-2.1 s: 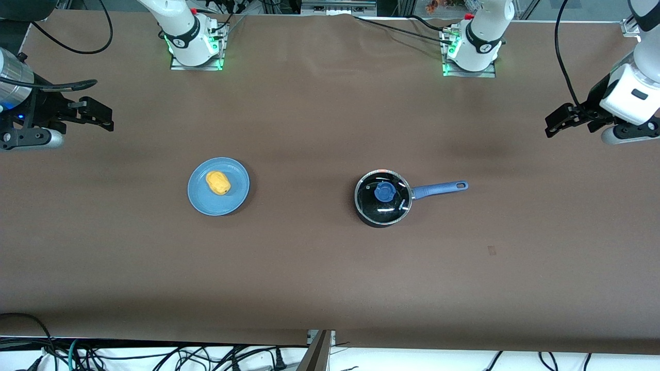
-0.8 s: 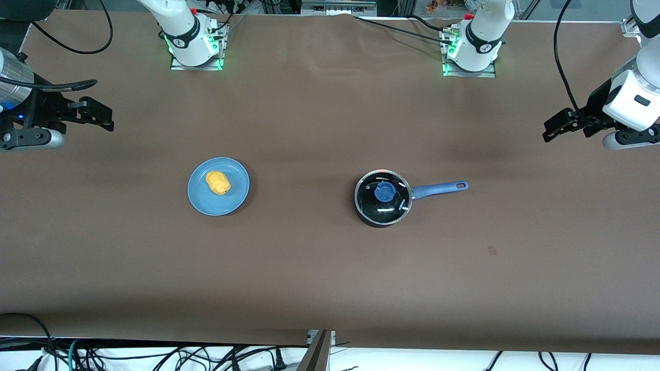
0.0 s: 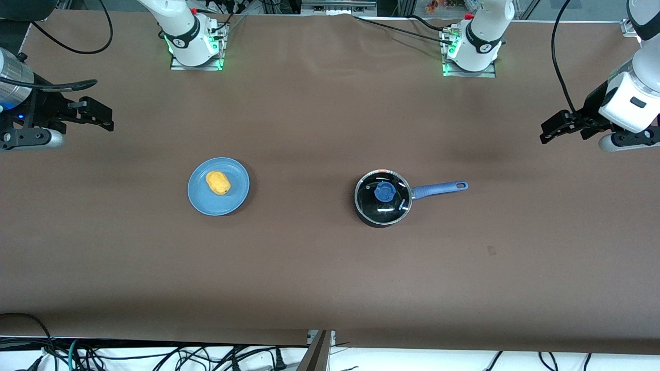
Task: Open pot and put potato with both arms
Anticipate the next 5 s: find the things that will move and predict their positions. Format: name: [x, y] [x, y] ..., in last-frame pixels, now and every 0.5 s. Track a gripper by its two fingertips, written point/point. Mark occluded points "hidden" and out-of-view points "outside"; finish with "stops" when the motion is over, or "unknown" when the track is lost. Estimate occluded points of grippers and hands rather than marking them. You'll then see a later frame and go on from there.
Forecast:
robot's left gripper: [542, 141]/[579, 136] [533, 147]/[569, 143] [474, 164]/[506, 158] [392, 186]/[422, 182] [373, 200]/[403, 199] [374, 201]/[404, 201] [368, 197]/[397, 198] [368, 192]/[397, 195] [372, 194]/[401, 198] [372, 194]/[399, 198] [376, 194]/[391, 196]
robot's right gripper: [68, 130]/[111, 127] [69, 133]/[112, 130] [85, 152]/[126, 149] [141, 175]/[176, 169] [177, 186]/[208, 176] [200, 189]/[226, 176] [209, 194]/[232, 179] [205, 196]/[226, 179] [205, 192]/[226, 176] [209, 190]/[223, 179] [208, 198]/[223, 188]

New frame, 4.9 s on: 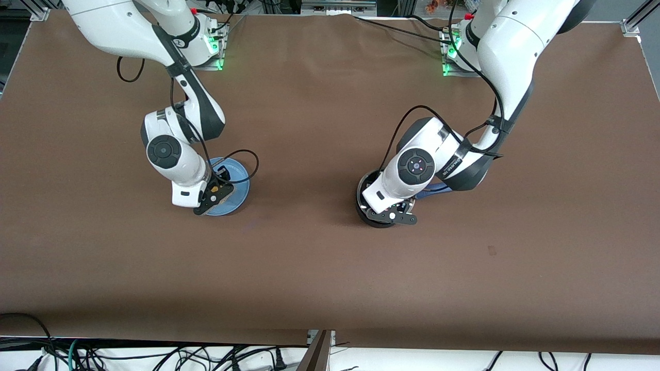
yellow potato: hidden [226, 197] [253, 193] [308, 185] [356, 191] [373, 194] [378, 195] [388, 201] [386, 203] [381, 202] [381, 202]
glass lid with blue knob: [386, 195] [386, 194] [408, 189] [482, 199] [533, 203] [542, 209] [535, 215] [529, 214] [530, 209] stops
robot's left gripper: [375, 194]/[392, 197] [377, 193]/[391, 195] [403, 190]/[418, 192] [476, 199]/[492, 203] [535, 201]/[550, 206] [537, 208]/[551, 214] [528, 212]/[540, 218] [517, 216]/[528, 221] [526, 207]/[538, 212] [523, 203]/[540, 211] [530, 199]/[560, 214]
robot's right gripper: [208, 197]/[223, 187] [220, 198]/[236, 188] [244, 192]/[262, 184] [300, 183]/[319, 180] [355, 190]/[372, 190] [369, 189]/[386, 190] [372, 191]/[389, 192] [364, 192]/[390, 195] [308, 185]/[340, 184] [200, 183]/[237, 175] [116, 158]/[156, 154]

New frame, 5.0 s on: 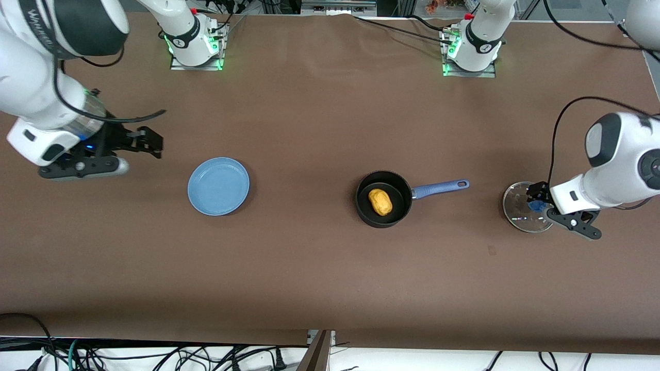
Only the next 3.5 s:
robot's left gripper: [530, 199]/[560, 214] [544, 170]/[586, 184] [506, 144]/[550, 148] [532, 140]/[573, 138] [533, 138]/[574, 136] [540, 140]/[582, 139] [542, 143]/[585, 141] [544, 144]/[587, 142]
robot's right gripper: [116, 158]/[156, 154] [81, 128]/[124, 128] [68, 124]/[112, 122] [72, 125]/[115, 122] [68, 127]/[112, 124] stops

